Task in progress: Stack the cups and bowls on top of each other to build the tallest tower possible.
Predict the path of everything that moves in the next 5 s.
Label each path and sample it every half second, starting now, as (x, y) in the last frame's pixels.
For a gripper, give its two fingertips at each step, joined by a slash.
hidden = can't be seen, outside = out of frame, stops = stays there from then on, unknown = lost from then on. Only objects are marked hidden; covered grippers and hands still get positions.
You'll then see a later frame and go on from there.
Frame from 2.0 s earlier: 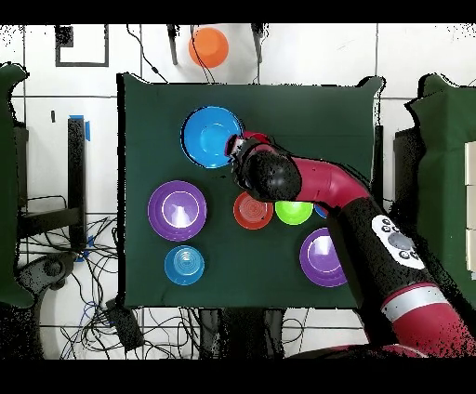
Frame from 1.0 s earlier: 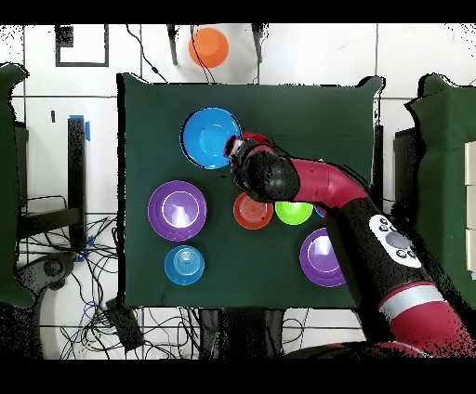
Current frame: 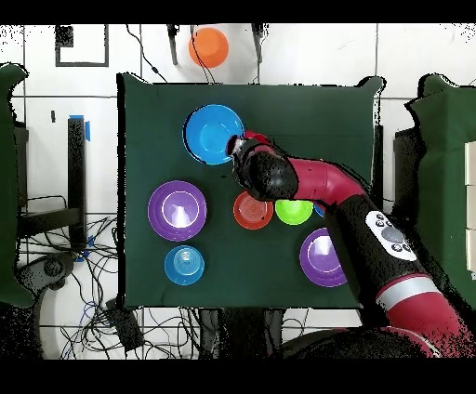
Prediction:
large light blue bowl: (214, 135) (217, 126) (219, 122) (219, 122) (219, 122) (220, 123) (222, 122) (223, 121) (222, 121) (219, 119) (216, 120)
pink cup: (255, 145) (258, 137) (259, 134) (259, 134) (259, 134) (261, 134) (263, 134) (264, 132) (263, 130) (262, 126) (260, 126)
gripper: (242, 138)/(242, 138) (245, 131)/(246, 132) (246, 127)/(247, 127) (246, 127)/(247, 128) (246, 127)/(247, 127) (248, 128)/(248, 128) (250, 127)/(250, 127) (251, 126)/(251, 127) (251, 124)/(251, 124) (248, 120)/(248, 120) (245, 120)/(246, 120)

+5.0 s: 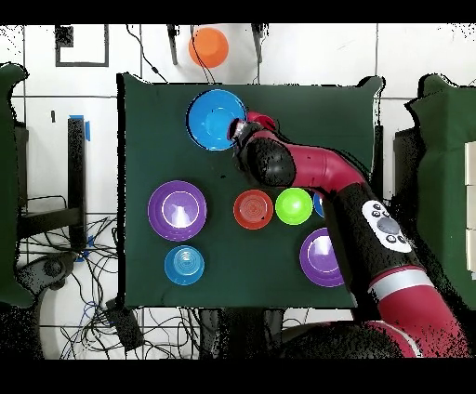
large light blue bowl: (216, 120) (218, 119) (223, 122) (224, 124) (224, 124) (221, 129) (219, 134) (218, 136) stops
pink cup: (260, 126) (263, 124) (267, 127) (266, 129) (267, 129) (265, 135) (263, 138) (261, 141) stops
gripper: (245, 120)/(246, 120) (248, 119)/(248, 119) (252, 121)/(252, 121) (253, 125)/(253, 125) (253, 124)/(254, 124) (250, 129)/(251, 129) (248, 134)/(248, 134) (247, 136)/(247, 136) stops

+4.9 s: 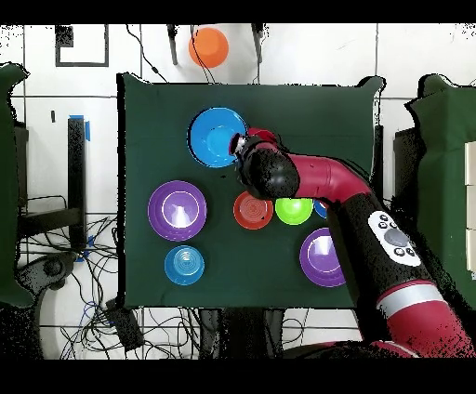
pink cup: (261, 142) (262, 143) (262, 144) (260, 146) (267, 133) (267, 120) (263, 109) (261, 103) (261, 105) (262, 108) (263, 109)
gripper: (247, 137)/(247, 137) (247, 139)/(247, 139) (247, 139)/(247, 139) (240, 137)/(254, 141) (240, 137)/(255, 141) (240, 137)/(255, 141) (245, 130)/(260, 134) (251, 120)/(267, 124) (264, 107)/(281, 114) (290, 71)/(308, 80) (328, 42)/(344, 53)

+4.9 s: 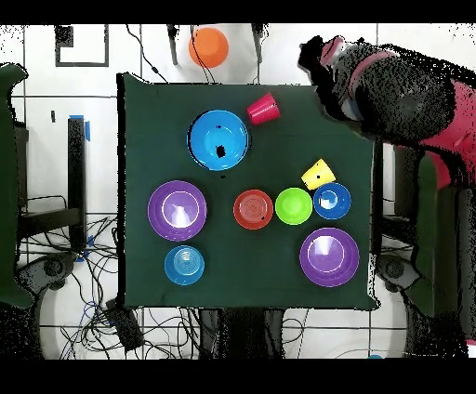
gripper: (327, 42)/(343, 54) (330, 31)/(346, 42) (302, 32)/(320, 39) (293, 24)/(311, 31) (305, 20)/(323, 28) (305, 18)/(322, 27) (327, 16)/(346, 26) (371, 19)/(391, 31) (355, 12)/(377, 24) (317, 24)/(339, 34) (316, 32)/(338, 41)

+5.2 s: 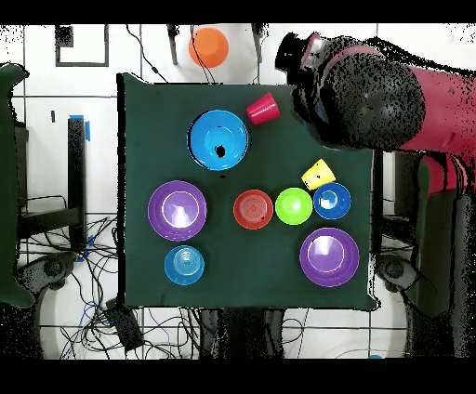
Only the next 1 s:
gripper: (315, 37)/(336, 46) (306, 55)/(325, 63) (296, 70)/(314, 78)

